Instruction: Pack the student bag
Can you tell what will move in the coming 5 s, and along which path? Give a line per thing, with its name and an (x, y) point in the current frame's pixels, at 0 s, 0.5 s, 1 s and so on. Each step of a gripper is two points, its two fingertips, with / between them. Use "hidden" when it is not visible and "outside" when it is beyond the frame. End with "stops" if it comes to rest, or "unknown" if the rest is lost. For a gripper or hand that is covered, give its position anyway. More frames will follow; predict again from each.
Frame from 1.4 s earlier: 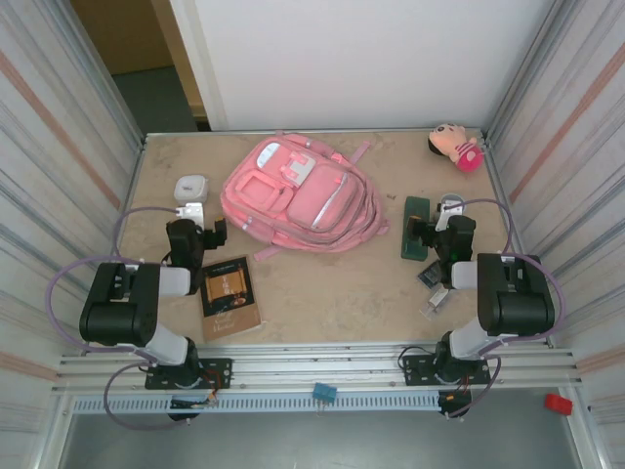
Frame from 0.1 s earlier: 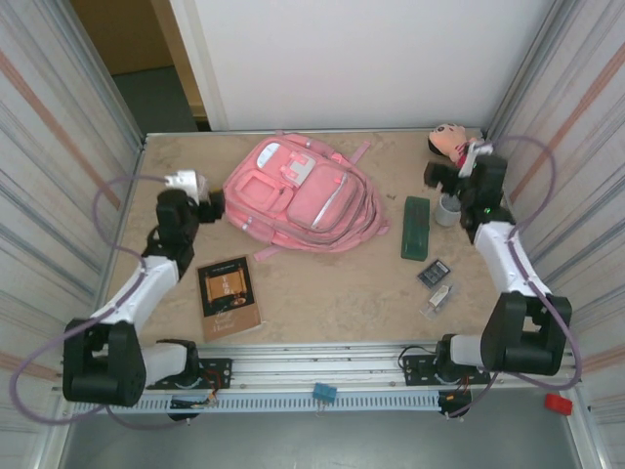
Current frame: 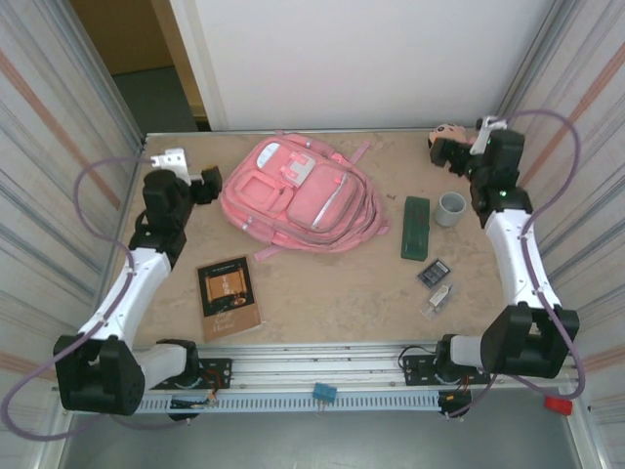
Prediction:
pink backpack: (301, 194) (306, 200) (312, 205) (316, 208) (311, 221) (308, 242) stops
robot's left gripper: (183, 170)/(214, 167) (234, 203)/(253, 196) (254, 200)/(271, 194) (258, 198)/(275, 192) (271, 225)/(284, 219) (255, 237)/(273, 233) (297, 227)/(311, 250) (317, 257)/(315, 286) (315, 257)/(312, 285) (311, 261)/(311, 262) (298, 247)/(299, 249)
robot's right gripper: (443, 141)/(480, 149) (345, 190)/(370, 193) (322, 234)/(343, 237) (337, 192)/(360, 199) (338, 214)/(358, 220) (323, 253)/(347, 257) (359, 225)/(379, 232) (357, 238)/(375, 244) (358, 240)/(377, 246) (361, 239)/(380, 245) (367, 231)/(383, 235)

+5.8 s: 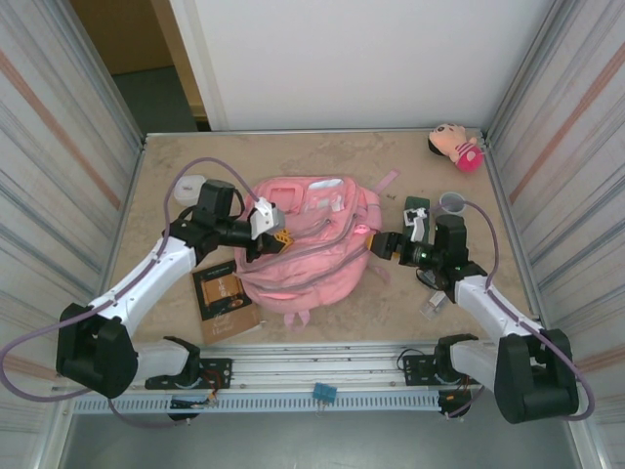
pink backpack: (307, 243) (307, 243) (307, 241) (307, 235) (309, 228) (310, 223) (313, 224) (316, 229) stops
robot's left gripper: (293, 239)/(293, 241) (292, 237)/(292, 238) (292, 234)/(292, 236) (298, 229)/(298, 230) (314, 218)/(315, 219) (324, 215)/(324, 216) (328, 222)/(329, 223) (325, 216)/(331, 228) (301, 239)/(317, 246) (319, 269)/(336, 271) (320, 273)/(333, 273)
robot's right gripper: (368, 239)/(383, 242) (366, 239)/(375, 240) (374, 237)/(376, 238) (375, 238)/(375, 238) (354, 259)/(355, 259) (337, 263)/(348, 262) (370, 235)/(379, 254) (356, 237)/(356, 238) (344, 228)/(345, 229) (338, 228)/(339, 229) (331, 228)/(332, 229)

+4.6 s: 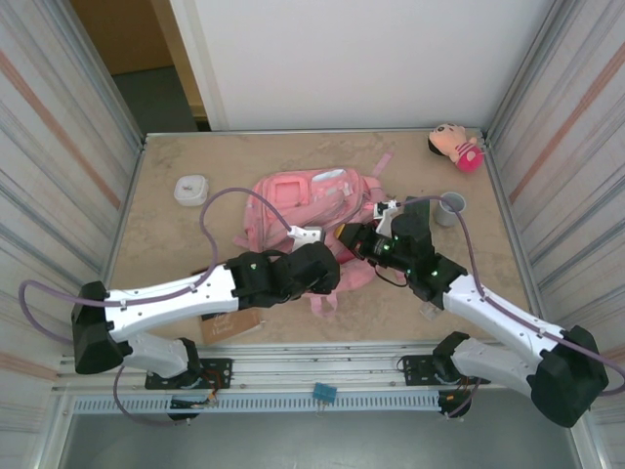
pink backpack: (314, 232) (314, 230) (314, 230) (316, 232) (317, 233) (324, 233) (327, 230) (328, 227) (332, 236) (330, 242) (328, 244)
robot's left gripper: (319, 270)/(336, 271) (320, 273)/(332, 273) (324, 271)/(327, 271) (334, 273)/(336, 273) (342, 273)/(342, 273) (331, 275)/(331, 275) (316, 274)/(317, 274) (319, 270)/(319, 270) (280, 257)/(281, 257) (263, 238)/(264, 238) (252, 230)/(267, 230)
robot's right gripper: (336, 229)/(337, 230) (331, 229)/(332, 229) (333, 234)/(334, 234) (336, 238)/(338, 239) (337, 248)/(341, 250) (349, 243)/(350, 244) (345, 239)/(354, 245) (348, 239)/(349, 240) (350, 209)/(350, 209) (352, 196)/(353, 196) (350, 200)/(350, 200)

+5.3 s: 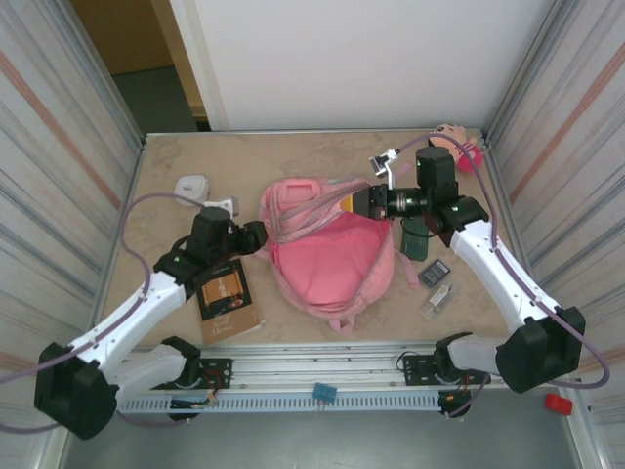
pink backpack: (328, 245) (325, 242) (327, 232) (331, 213) (329, 198) stops
black and brown book: (227, 300) (227, 300) (227, 300) (227, 300) (228, 298) (234, 290) (241, 281) (249, 272) (256, 264) stops
robot's left gripper: (246, 232)/(264, 228) (261, 263)/(276, 256) (274, 258)/(274, 258) (279, 228)/(281, 226) (269, 233)/(284, 227) (238, 247)/(263, 234) (227, 293)/(250, 277) (256, 261)/(277, 245) (241, 253)/(262, 239) (224, 279)/(242, 262) (228, 287)/(245, 270)
robot's right gripper: (343, 202)/(343, 202) (339, 191)/(339, 191) (352, 160)/(353, 160) (351, 151)/(352, 152) (348, 197)/(356, 203) (357, 231)/(372, 238) (335, 240)/(351, 245) (327, 239)/(343, 244) (295, 241)/(313, 241) (272, 266)/(290, 263) (283, 269)/(287, 268)

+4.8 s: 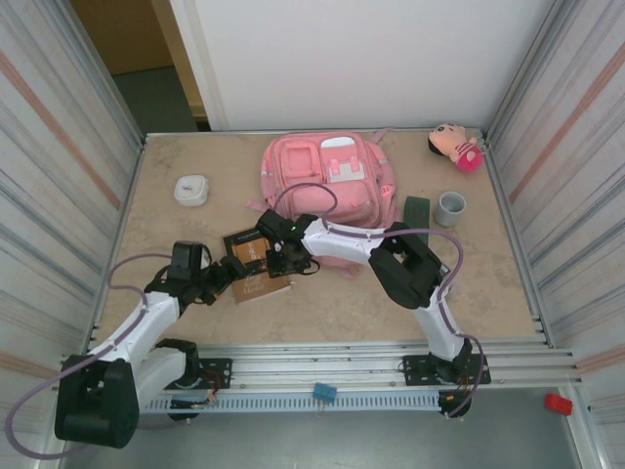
black and brown book: (256, 264) (256, 264) (257, 258) (258, 255) (275, 222) (293, 204) (313, 196) (333, 188) (336, 208) (339, 229) (322, 263)
robot's left gripper: (226, 285)/(243, 268) (236, 280)/(250, 265) (240, 270)/(250, 260) (247, 269)/(249, 267) (255, 233)/(258, 234) (292, 231)/(294, 234) (307, 214)/(307, 217) (309, 211)/(309, 214) (308, 210)/(308, 214) (280, 221)/(293, 242) (292, 245)/(299, 279)
robot's right gripper: (276, 270)/(287, 268) (282, 269)/(286, 269) (281, 269)/(286, 269) (279, 269)/(287, 269) (296, 229)/(309, 227) (353, 219)/(378, 210) (353, 220)/(367, 214) (350, 229)/(351, 213) (351, 206)/(351, 206) (360, 235)/(363, 233) (347, 276)/(348, 272)

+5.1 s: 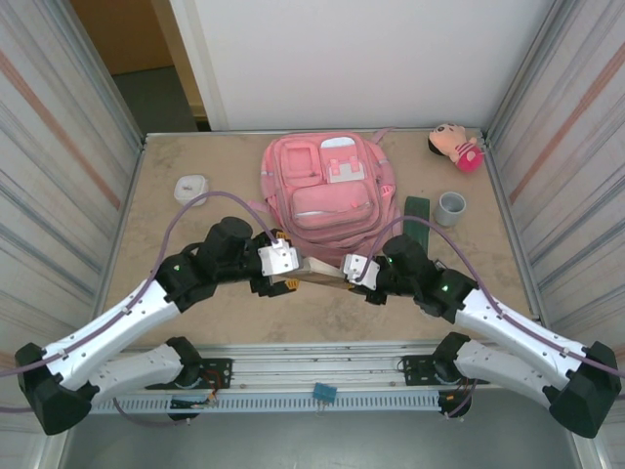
pink backpack: (328, 196) (328, 196) (328, 196) (328, 196) (328, 196) (328, 196) (328, 196) (328, 196) (327, 194) (322, 198) (296, 221)
black and brown book: (317, 271) (330, 254) (329, 235) (331, 228) (350, 214) (382, 211) (399, 219) stops
robot's left gripper: (292, 245)/(298, 279) (293, 259)/(294, 264) (291, 241)/(292, 246) (299, 236)/(299, 241) (295, 223)/(300, 239) (288, 225)/(306, 248) (317, 221)/(329, 250) (326, 211)/(336, 239) (328, 202)/(338, 228) (333, 214)/(334, 218) (310, 241)/(310, 242)
robot's right gripper: (347, 277)/(348, 273) (351, 258)/(363, 233) (364, 245)/(379, 223) (359, 242)/(361, 227) (364, 220)/(365, 217) (399, 211)/(403, 212) (411, 219)/(415, 219) stops

